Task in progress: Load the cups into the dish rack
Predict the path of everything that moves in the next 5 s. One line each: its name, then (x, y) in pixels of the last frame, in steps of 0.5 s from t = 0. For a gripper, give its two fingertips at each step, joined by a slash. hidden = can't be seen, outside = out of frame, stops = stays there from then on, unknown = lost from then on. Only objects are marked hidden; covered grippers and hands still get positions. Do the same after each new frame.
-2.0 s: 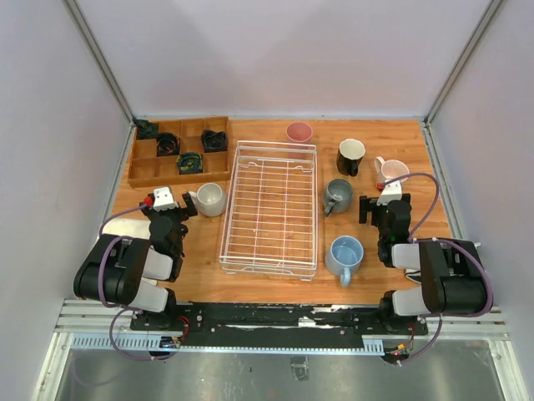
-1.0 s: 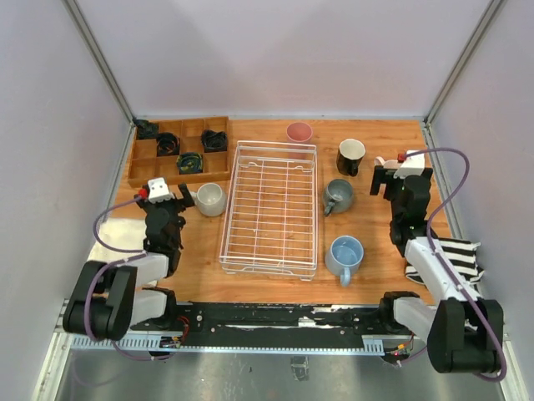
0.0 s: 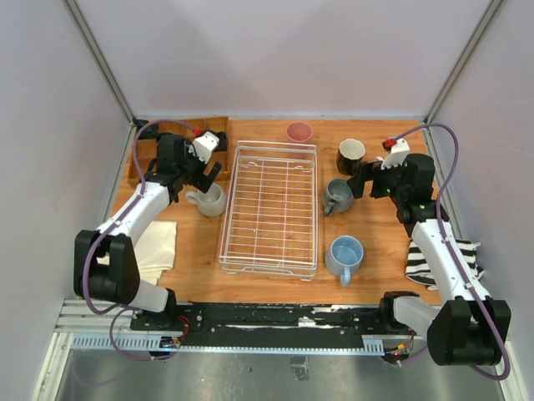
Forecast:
white speckled mug: (210, 200) (210, 199) (210, 199) (213, 198) (217, 197) (209, 194) (221, 159) (243, 135) (253, 134) stops
robot's left gripper: (190, 163)/(212, 179) (196, 170)/(216, 188) (202, 174)/(215, 187) (207, 183)/(214, 190) (213, 187)/(213, 187) (201, 189)/(201, 189) (204, 145)/(204, 145) (233, 129)/(233, 129) (254, 141)/(255, 141) (251, 139)/(251, 139) (249, 137)/(249, 137)
robot's right gripper: (348, 181)/(375, 175) (346, 182)/(373, 176) (346, 181)/(372, 176) (346, 181)/(372, 176) (346, 177)/(372, 173) (343, 171)/(369, 168) (317, 160)/(337, 155) (278, 165)/(285, 162) (264, 167)/(269, 158) (255, 162)/(258, 155) (251, 156)/(253, 151)

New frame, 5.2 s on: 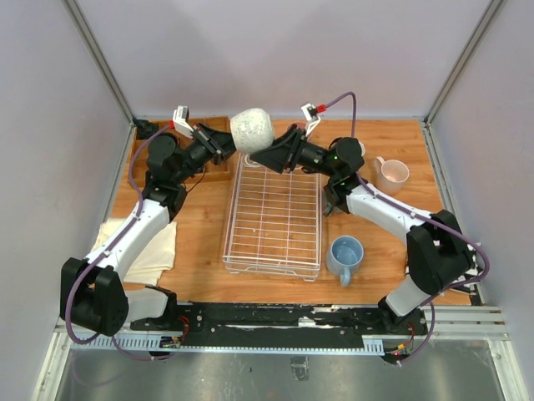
white speckled mug: (252, 132) (250, 130) (246, 129) (247, 130) (259, 130) (262, 137) (259, 149) (253, 160) stops
robot's left gripper: (248, 136)/(248, 136) (247, 134)/(247, 134) (243, 134)/(243, 134) (242, 139)/(243, 137) (231, 157)/(238, 142) (203, 161)/(222, 145) (198, 179)/(220, 166) (193, 179)/(217, 168) (191, 184)/(215, 173) stops
robot's right gripper: (250, 155)/(252, 150) (245, 153)/(246, 149) (242, 152)/(243, 151) (242, 154)/(243, 153) (259, 149)/(261, 148) (268, 156)/(272, 155) (262, 173)/(266, 171) (261, 173)/(265, 171) (259, 173)/(262, 171) (257, 173)/(262, 170) (257, 178)/(266, 173)

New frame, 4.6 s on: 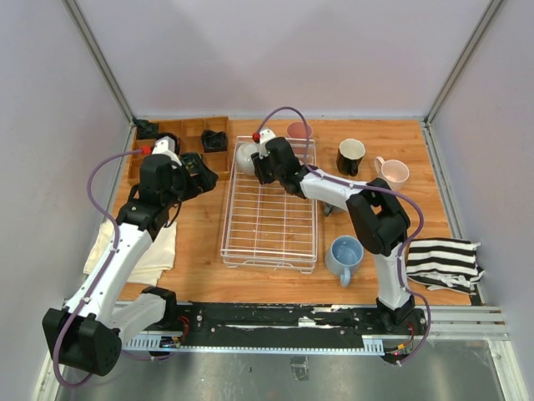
grey-green mug: (338, 196) (338, 196) (338, 196) (338, 196) (338, 196) (337, 197) (336, 197) (343, 190) (339, 164) (316, 142) (298, 140)
robot's left gripper: (190, 185)/(215, 175) (189, 184)/(214, 175) (187, 185)/(212, 176) (210, 177)/(234, 173) (236, 188)/(256, 181) (239, 183)/(258, 174) (240, 183)/(259, 175) (249, 189)/(264, 182) (267, 185)/(271, 177) (289, 176)/(289, 170) (294, 168)/(294, 162)
robot's right gripper: (256, 173)/(263, 169) (257, 177)/(268, 172) (259, 173)/(274, 164) (283, 172)/(303, 166) (345, 186)/(364, 187) (344, 196)/(362, 199) (342, 200)/(353, 203) (351, 204)/(354, 205) (348, 166)/(350, 167) (317, 141)/(318, 142) (300, 138)/(302, 139)

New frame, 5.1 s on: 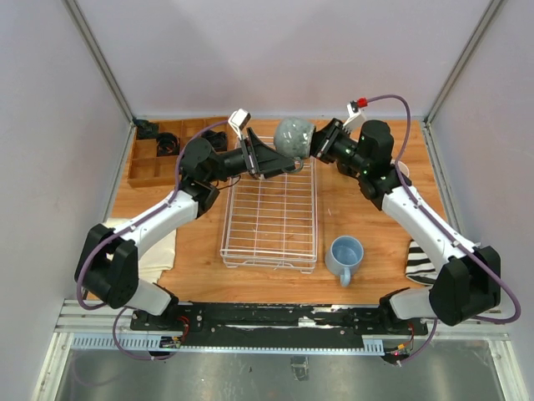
grey-green mug: (294, 140) (294, 137) (291, 138) (292, 139) (293, 137) (293, 137) (291, 142) (277, 142) (283, 148) (285, 151) hidden
robot's left gripper: (295, 167)/(294, 161) (297, 164)/(296, 155) (298, 164)/(293, 152) (297, 165)/(296, 155) (297, 162)/(297, 158) (297, 162)/(297, 160) (294, 166)/(295, 164) (282, 165)/(285, 163) (284, 167)/(288, 166) (283, 163)/(287, 161) (284, 173)/(288, 171)
robot's right gripper: (296, 140)/(298, 141) (292, 137)/(294, 137) (290, 136)/(291, 137) (294, 139)/(295, 140) (294, 137)/(296, 137) (294, 137)/(296, 138) (295, 149)/(304, 152) (317, 160)/(331, 163) (341, 175)/(358, 176) (347, 179)/(364, 179) (354, 177)/(372, 178)

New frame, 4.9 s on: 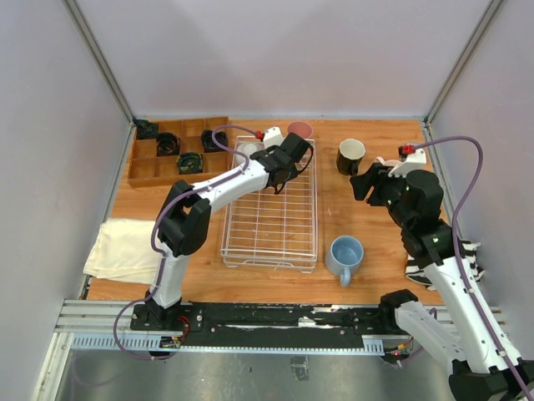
robot's left gripper: (285, 173)/(288, 171) (284, 174)/(288, 173) (284, 176)/(287, 175) (283, 177)/(287, 175) (275, 180)/(286, 177) (277, 181)/(289, 177) (284, 175)/(294, 171) (286, 172)/(296, 168) (283, 171)/(294, 168) (273, 172)/(287, 168) (264, 169)/(280, 164)
robot's right gripper: (353, 177)/(371, 178) (356, 178)/(374, 179) (357, 181)/(374, 182) (355, 181)/(371, 182) (353, 180)/(369, 181) (352, 180)/(369, 181) (352, 181)/(368, 181) (352, 181)/(368, 182) (352, 183)/(368, 184) (360, 172)/(379, 176) (394, 181)/(409, 193)

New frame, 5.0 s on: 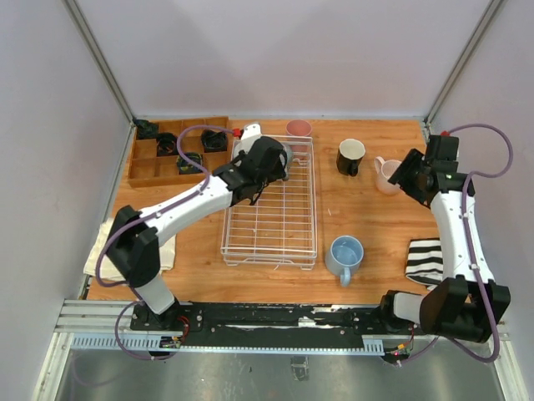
pale pink mug: (392, 175) (392, 175) (392, 175) (391, 175) (389, 175) (385, 165) (363, 151) (332, 149) (307, 160) (298, 164) (297, 162)
robot's left gripper: (265, 170)/(280, 165) (282, 171)/(297, 170) (285, 176)/(300, 176) (291, 177)/(305, 178) (286, 171)/(299, 171) (295, 174)/(303, 168) (300, 186)/(300, 169) (303, 192)/(301, 173) (304, 191)/(301, 172) (304, 190)/(303, 173) (304, 185)/(303, 172)
robot's right gripper: (391, 180)/(407, 191) (395, 184)/(404, 197) (395, 180)/(402, 194) (395, 177)/(401, 190) (395, 186)/(396, 188) (391, 180)/(392, 182) (381, 147)/(382, 147) (339, 143)/(340, 142) (310, 153)/(311, 152) (306, 158)/(307, 156) (306, 156)/(307, 154)

